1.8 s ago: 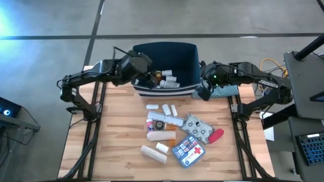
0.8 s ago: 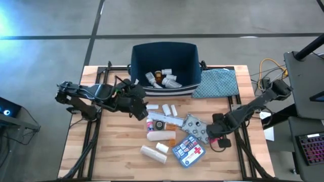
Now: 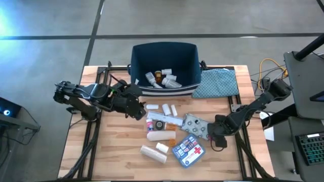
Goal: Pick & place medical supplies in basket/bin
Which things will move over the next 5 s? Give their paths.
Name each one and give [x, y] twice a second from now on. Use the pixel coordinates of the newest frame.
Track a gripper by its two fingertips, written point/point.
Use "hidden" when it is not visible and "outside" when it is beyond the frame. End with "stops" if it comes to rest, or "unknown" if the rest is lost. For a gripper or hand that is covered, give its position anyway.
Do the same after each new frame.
pink-red oblong case: hidden [202, 123] [191, 113] [174, 97] [163, 87] hidden hidden hidden hidden hidden hidden
long wrapped bandage roll: [153, 154] [153, 154] [153, 154] [153, 154] [153, 154] [153, 154] [154, 154] [153, 154] [152, 136] [153, 99] [155, 93]
robot's left gripper: [139, 93]/[145, 101] [133, 101]/[139, 109] [120, 109]/[126, 116] [124, 131]/[128, 138] [136, 139]/[136, 149] [147, 145]/[145, 154] [150, 145]/[147, 155] [151, 148]/[149, 157] [141, 144]/[141, 148] [146, 82]/[149, 86] [142, 58]/[148, 66]
robot's right gripper: [216, 140]/[216, 132] [209, 144]/[209, 141] [178, 93]/[180, 89] [165, 71]/[170, 65] [171, 80]/[176, 67] [180, 88]/[185, 76] [181, 88]/[185, 75] [182, 87]/[185, 74] [186, 84]/[190, 70] [193, 77]/[199, 63] [193, 88]/[199, 74]

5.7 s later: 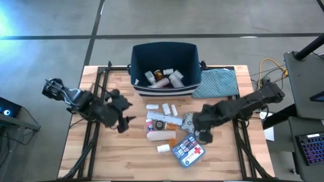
long wrapped bandage roll: [158, 85] [158, 85] [158, 85] [158, 85] [158, 85] [158, 84] [159, 84] [160, 83] [160, 82] stops
small amber pill bottle: [172, 143] [172, 143] hidden hidden hidden [174, 87] hidden hidden hidden hidden hidden
small white pill bottle: [164, 148] [163, 147] [162, 148] [161, 148] [158, 149] [155, 149] [155, 150] stops
robot's left gripper: [132, 105]/[136, 115] [120, 125]/[122, 135] [112, 126]/[114, 135] [113, 125]/[114, 134] [113, 124]/[115, 133] [117, 118]/[121, 125] [145, 106]/[148, 113] [154, 104]/[154, 109] [153, 106]/[154, 111] [152, 103]/[153, 108] [151, 107]/[152, 112]
robot's right gripper: [200, 134]/[201, 121] [177, 150]/[178, 138] [169, 150]/[172, 140] [169, 146]/[171, 141] [158, 97]/[162, 93] [166, 62]/[176, 57] [173, 70]/[178, 56] [176, 69]/[181, 55] stops

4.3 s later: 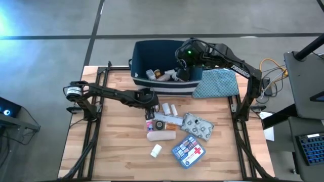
small white gauze roll: hidden hidden hidden hidden hidden [145, 98] [144, 62] [145, 81] stops
pink bottle with white cap: [150, 125] [148, 126] [144, 129] [144, 129] [144, 129] [144, 129] [144, 129] [144, 129] [144, 129] hidden hidden
robot's left gripper: [153, 102]/[154, 107] [152, 104]/[152, 109] [152, 103]/[153, 108] [151, 105]/[152, 110] [147, 107]/[148, 107] [144, 100]/[144, 101] [144, 64]/[146, 66] [125, 84]/[126, 93] [141, 121]/[138, 128] [145, 126]/[141, 132] [139, 126]/[138, 130]
robot's right gripper: [176, 68]/[182, 56] [176, 68]/[181, 55] [176, 70]/[181, 58] [174, 71]/[180, 58] [174, 69]/[179, 57] [172, 60]/[177, 46] [172, 55]/[179, 42] [176, 55]/[183, 41] [178, 59]/[183, 45] [180, 61]/[185, 47] [179, 61]/[184, 47]

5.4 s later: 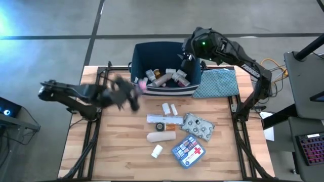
pink bottle with white cap: [141, 86] [154, 72] [160, 69] stops
thin white gauze roll: [174, 110] [174, 110] [174, 110] [174, 110] [174, 110] [174, 110] [174, 110] hidden [174, 110] [175, 90] [175, 74]
thick white gauze roll: [166, 109] [166, 109] [166, 109] [166, 109] [166, 109] [166, 109] [166, 109] [166, 109] hidden hidden [157, 112]
robot's left gripper: [140, 88]/[143, 92] [143, 56]/[150, 62] [139, 108]/[142, 116] [147, 141]/[151, 146] [153, 149]/[157, 155] [143, 137]/[147, 142] [125, 128]/[129, 132] [122, 124]/[125, 129] [118, 122]/[120, 127] [117, 121]/[119, 127] [122, 120]/[123, 126]
robot's right gripper: [179, 54]/[185, 40] [181, 53]/[187, 39] [185, 52]/[192, 38] [185, 53]/[192, 39] [190, 51]/[198, 38] [203, 71]/[210, 62] [194, 102]/[203, 97] [176, 110]/[185, 106] [171, 111]/[178, 108] [170, 113]/[171, 113] [177, 70]/[180, 69]

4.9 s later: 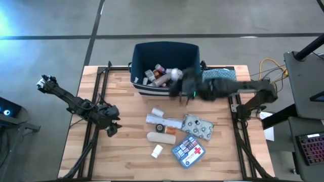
thick white gauze roll: [157, 112] [157, 113] [157, 113] [157, 113] [158, 113] [158, 108] [152, 106] [148, 106] [145, 106] stops
rainbow weekly pill organizer: [164, 121] [164, 121] [164, 121] [164, 121] [164, 121] [164, 118] [163, 116] [155, 96] [152, 55] [159, 69] [159, 76]
robot's left gripper: [120, 120]/[122, 126] [130, 123]/[130, 130] [146, 114]/[146, 121] [150, 113]/[148, 123] [150, 115]/[149, 124] [150, 115]/[149, 124] [148, 116]/[147, 122] [140, 105]/[141, 112] [140, 64]/[145, 70] [141, 69]/[145, 79] [121, 89]/[130, 94]
robot's right gripper: [173, 79]/[174, 78] [176, 57]/[185, 53] [179, 72]/[190, 64] [181, 73]/[192, 63] [182, 75]/[192, 65] [181, 74]/[191, 64] [180, 74]/[190, 64] [177, 69]/[187, 59] [181, 59]/[193, 48] [184, 58]/[196, 47] [186, 54]/[198, 44]

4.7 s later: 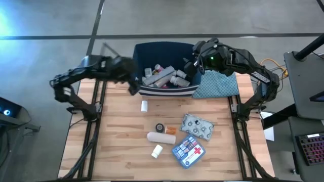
thick white gauze roll: [144, 106] [145, 106] hidden hidden [140, 100] [147, 76] [153, 74] [154, 79] stops
robot's left gripper: [134, 71]/[141, 81] [127, 102]/[136, 105] [138, 108]/[147, 109] [141, 107]/[148, 109] [136, 110]/[138, 112] [134, 62]/[137, 65] [140, 64]/[147, 70] [130, 85]/[134, 94] [120, 100]/[123, 107] stops
robot's right gripper: [184, 58]/[196, 47] [188, 52]/[200, 42] [190, 49]/[202, 39] [190, 49]/[203, 38] [190, 48]/[202, 38] [189, 47]/[202, 37] [193, 54]/[204, 44] [191, 98]/[196, 86] [166, 120]/[171, 110] [160, 124]/[165, 114] [160, 125]/[165, 116]

